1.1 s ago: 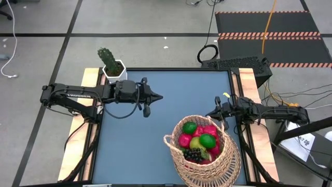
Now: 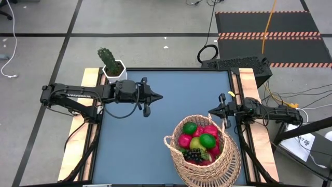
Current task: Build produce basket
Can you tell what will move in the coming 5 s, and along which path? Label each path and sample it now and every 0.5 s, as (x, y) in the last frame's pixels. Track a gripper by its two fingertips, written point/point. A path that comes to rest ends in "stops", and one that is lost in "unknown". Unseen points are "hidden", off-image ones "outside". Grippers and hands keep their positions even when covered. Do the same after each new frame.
robot's left gripper: (163, 97)/(163, 97) (164, 98)/(164, 98) (161, 104)/(161, 104) (148, 106)/(148, 106) (140, 106)/(140, 106) (136, 108)/(136, 108) (134, 108)/(134, 108) (133, 108)/(133, 108) (132, 106)/(132, 106) (130, 108)/(130, 108) (130, 109)/(130, 109)

